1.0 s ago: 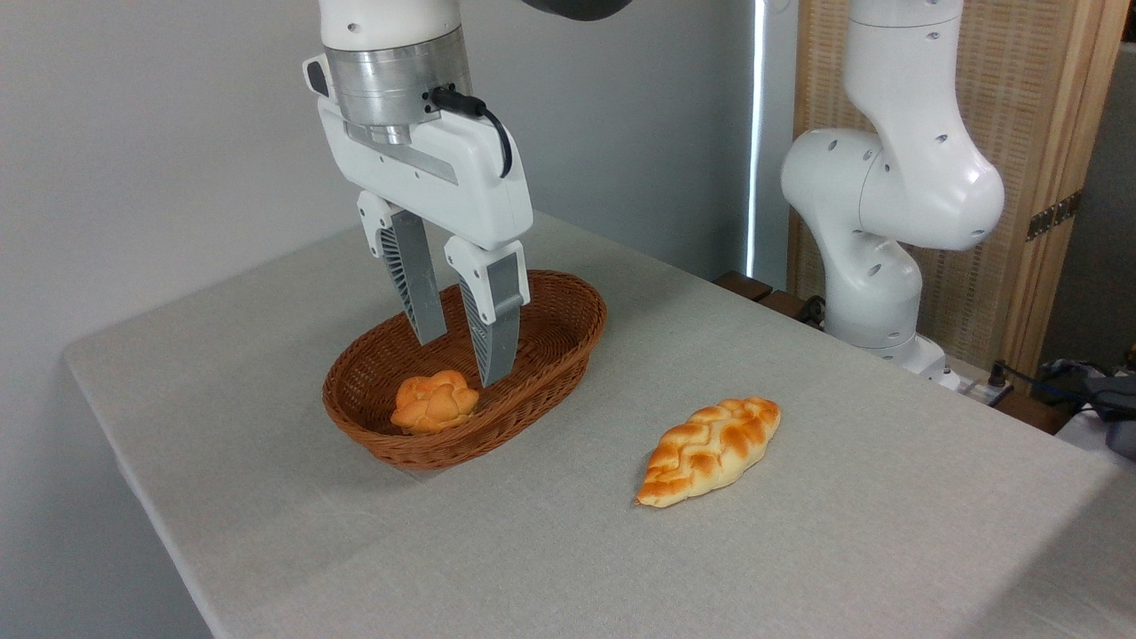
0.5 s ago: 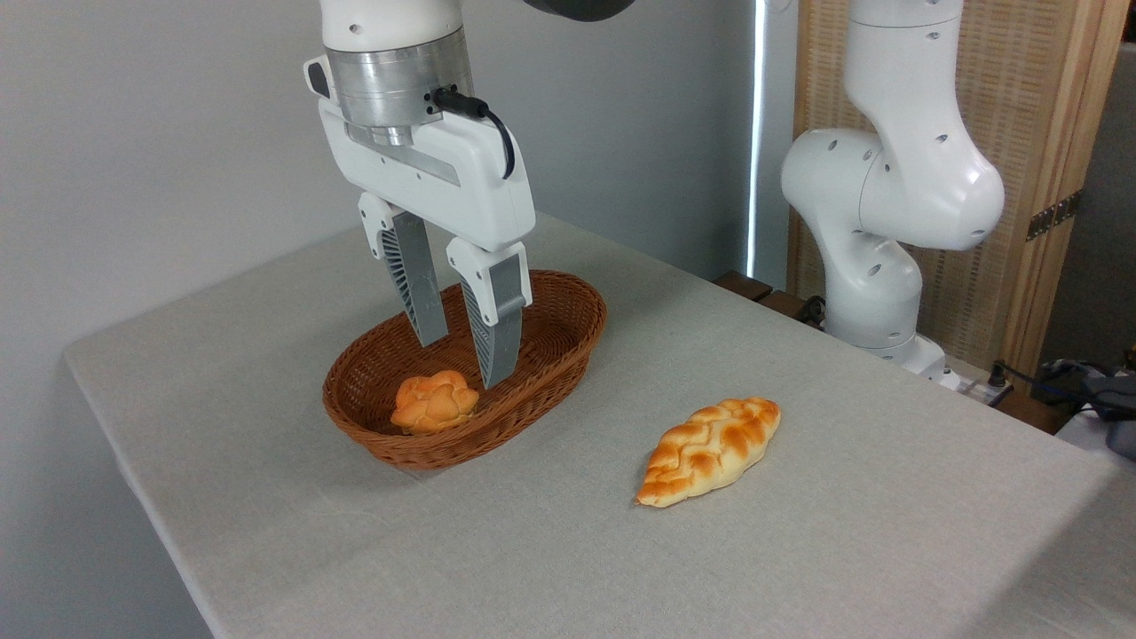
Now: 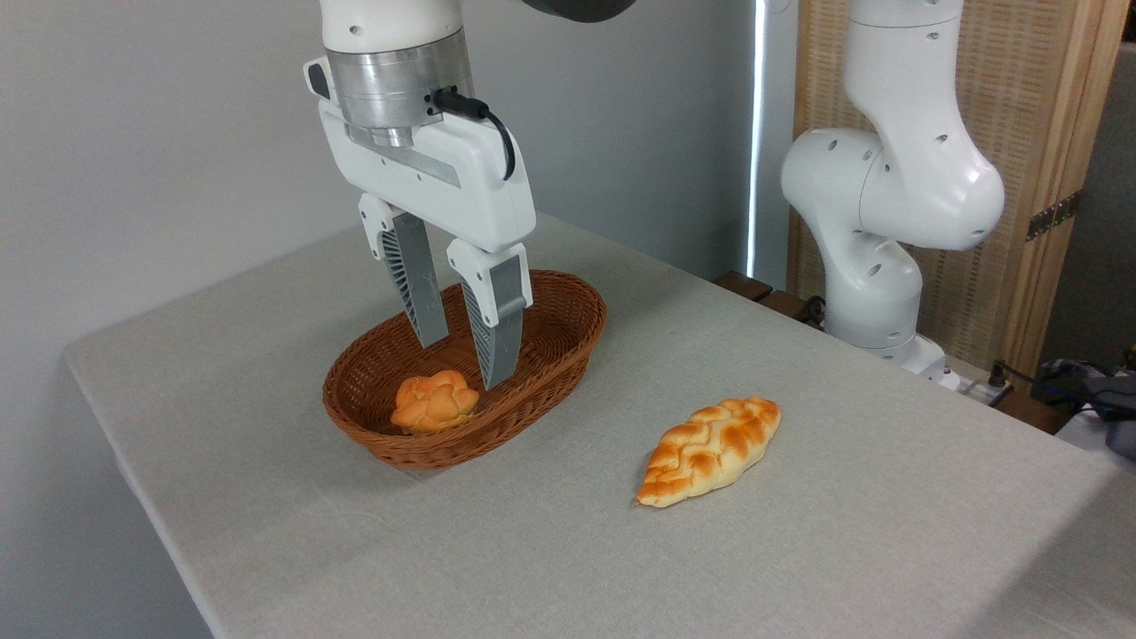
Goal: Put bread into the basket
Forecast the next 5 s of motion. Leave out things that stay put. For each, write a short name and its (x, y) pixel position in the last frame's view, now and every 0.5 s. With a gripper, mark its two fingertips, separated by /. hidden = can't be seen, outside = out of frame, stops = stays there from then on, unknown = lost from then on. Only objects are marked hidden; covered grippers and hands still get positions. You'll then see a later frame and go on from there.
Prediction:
robot gripper: (433, 344)/(490, 387) (435, 346)/(493, 390) (478, 342)/(538, 385) (521, 337)/(582, 380) (563, 338)/(625, 382) (588, 341)/(650, 386) (591, 356)/(651, 401) (609, 382)/(670, 429) (640, 398)/(701, 447) (655, 417)/(715, 467) (662, 425)/(722, 473)

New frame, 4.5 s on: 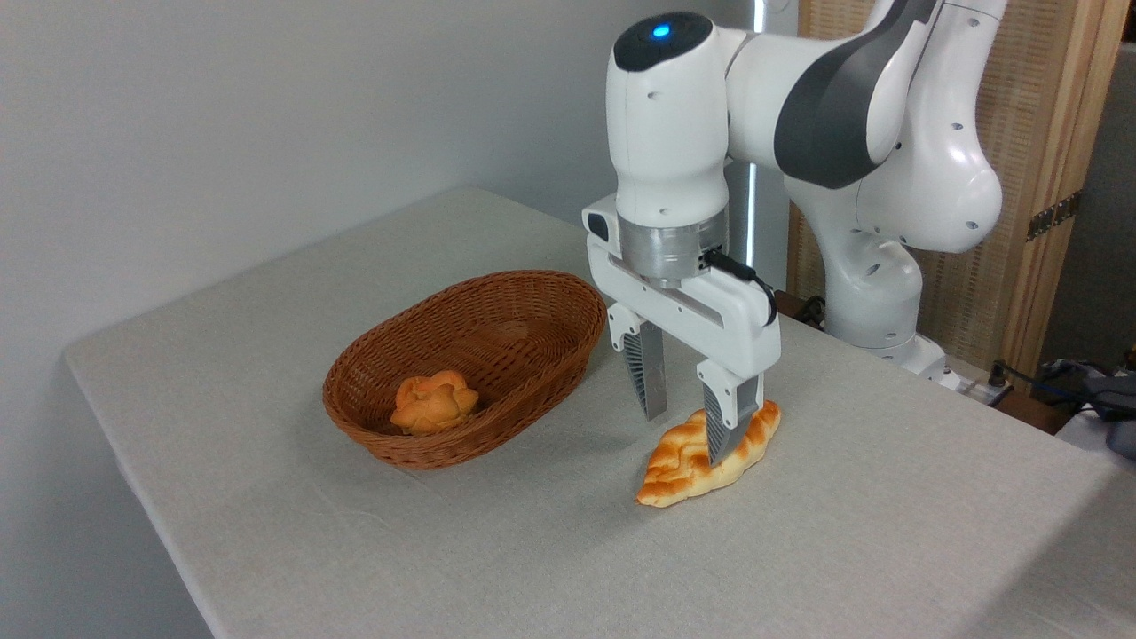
long braided bread: (708, 451) (708, 452) (708, 452) (708, 453) (708, 454) (710, 456) (685, 435) (547, 286) (508, 309) (483, 337) (483, 360)
robot gripper: (655, 417)/(715, 467) (662, 425)/(722, 473) (669, 432)/(729, 479) (674, 437)/(733, 483) (676, 438)/(731, 483) (683, 442)/(724, 476) (662, 419)/(701, 446) (525, 272)/(559, 296) (486, 300)/(515, 319) (461, 328)/(488, 346) (430, 321)/(478, 341)

